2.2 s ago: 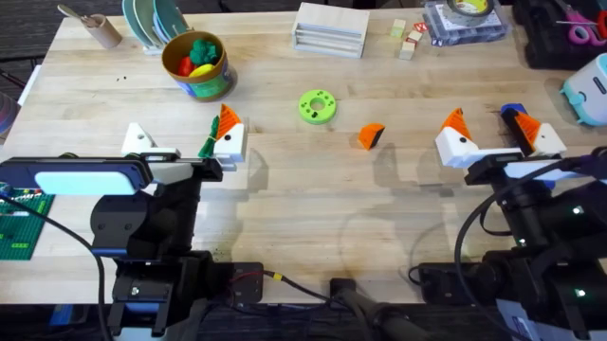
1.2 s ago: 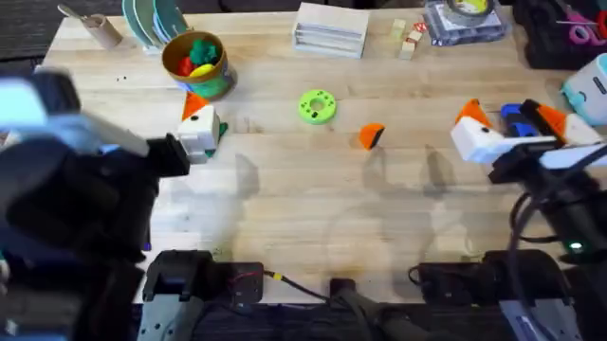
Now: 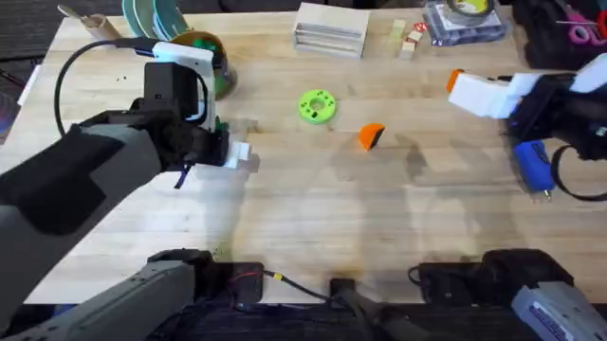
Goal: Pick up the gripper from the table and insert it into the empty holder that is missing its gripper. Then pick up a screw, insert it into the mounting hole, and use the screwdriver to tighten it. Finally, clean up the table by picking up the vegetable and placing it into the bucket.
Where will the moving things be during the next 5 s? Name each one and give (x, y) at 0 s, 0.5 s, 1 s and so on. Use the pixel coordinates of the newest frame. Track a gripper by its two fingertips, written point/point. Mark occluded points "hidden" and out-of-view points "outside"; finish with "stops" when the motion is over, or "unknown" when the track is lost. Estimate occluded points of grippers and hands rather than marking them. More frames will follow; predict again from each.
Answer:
left gripper: (201, 117)/(237, 142) (140, 95)/(205, 116) (79, 74)/(174, 90) (38, 59)/(169, 67) (42, 60)/(198, 65) (84, 70)/(226, 78) (144, 88)/(258, 100) (188, 104)/(284, 123) (210, 113)/(296, 138) (214, 115)/(299, 141) (217, 115)/(300, 143)

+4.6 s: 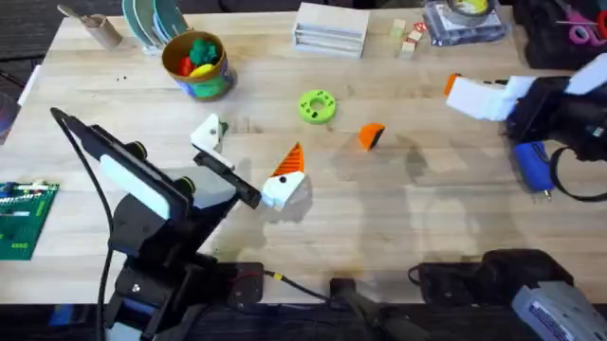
orange gripper finger: (371, 135) (371, 135) (371, 135) (371, 135) (371, 135) (371, 135) (371, 135) (370, 135) (376, 118) (354, 115) (300, 136)
left gripper: (214, 115)/(299, 141) (217, 115)/(301, 143) (253, 125)/(325, 181) (263, 133)/(330, 190) stops
right gripper: (450, 81)/(467, 104) (450, 81)/(467, 104) (450, 81)/(467, 104) (402, 115)/(427, 129) (384, 122)/(411, 130) (365, 128)/(396, 131) (363, 132)/(389, 131) (369, 133)/(382, 131) (379, 114)/(386, 117) (360, 107)/(365, 115) (308, 126)/(314, 136)

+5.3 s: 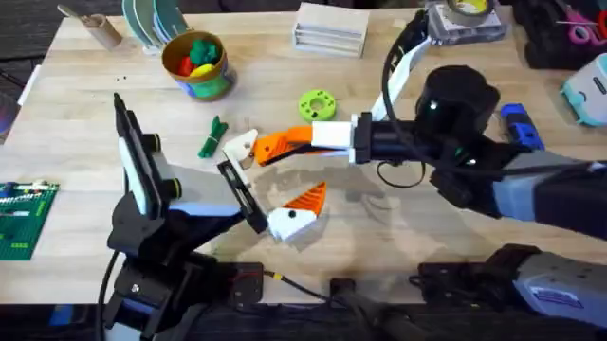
orange gripper finger: (280, 147) (271, 152) (269, 151) (267, 150) (271, 153) (282, 163) stops
left gripper: (256, 130)/(325, 182) (265, 135)/(330, 191) (262, 134)/(328, 189) (259, 133)/(327, 186) (270, 139)/(329, 194) (307, 160)/(335, 215) (314, 164)/(336, 219) stops
right gripper: (287, 134)/(294, 148) (278, 139)/(285, 153) (271, 138)/(278, 152) (264, 138)/(271, 150) (268, 140)/(276, 153) (268, 141)/(289, 158) (302, 75)/(328, 95) (319, 75)/(351, 78) (316, 112)/(348, 101) (299, 116)/(331, 102) (303, 121)/(326, 108)

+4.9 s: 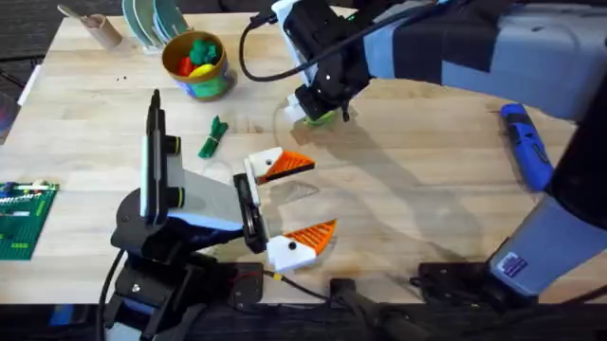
right gripper: (302, 121)/(327, 107) (307, 121)/(323, 112) (305, 124)/(322, 113) (302, 126)/(320, 114) (300, 128)/(319, 116) (300, 126)/(320, 115) (310, 119)/(316, 115) (312, 111)/(317, 107) (314, 73)/(319, 70) (288, 105)/(294, 101) (268, 141)/(273, 137)

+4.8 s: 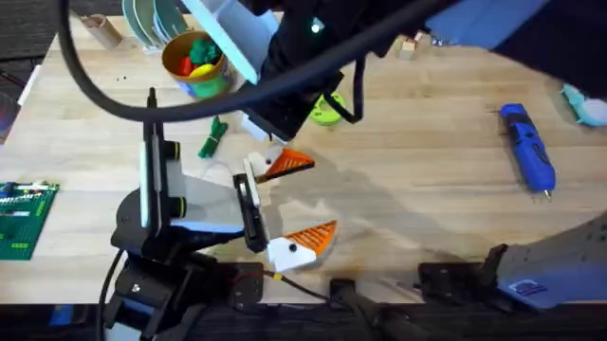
orange gripper finger: (284, 164) (284, 164) (284, 165) (284, 166) (285, 167) (285, 166) (285, 165) (290, 174) (293, 180) (288, 173) (286, 171)
small black screw: hidden hidden hidden hidden hidden (269, 162) (268, 162) (271, 173) (271, 180) (268, 175) (266, 173)
left gripper: (315, 163)/(337, 221) (315, 163)/(337, 221) (315, 164)/(337, 221) (315, 165)/(337, 221) (316, 166)/(337, 222) (316, 165)/(337, 222) (316, 165)/(337, 222) (318, 172)/(328, 198) (319, 175)/(320, 178) (315, 167)/(316, 170) (313, 164)/(314, 166)
right gripper: (268, 135)/(274, 132) (267, 149)/(272, 145) (264, 148)/(269, 144) (265, 156)/(271, 152) (267, 164)/(272, 160) (251, 169)/(286, 145) (282, 80)/(327, 59) (391, 47)/(456, 45) (496, 27)/(571, 40) (546, 56)/(601, 69) (536, 84)/(588, 92)

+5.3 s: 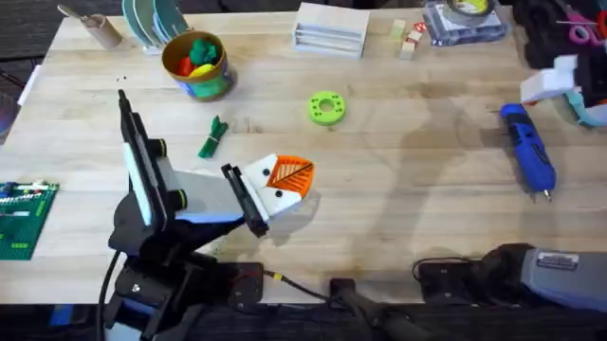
blue electric screwdriver: (528, 150) (528, 150) (528, 150) (528, 150) (526, 148) (523, 147) (530, 139) (576, 107) (573, 84) (483, 63) (374, 23)
right gripper: (525, 102)/(576, 104) (506, 130)/(560, 121) (489, 137)/(541, 125) (492, 137)/(539, 125) (495, 134)/(535, 124) (497, 131)/(531, 122) (499, 128)/(527, 121) outside outside (493, 24)/(513, 39) (375, 0)/(396, 5)

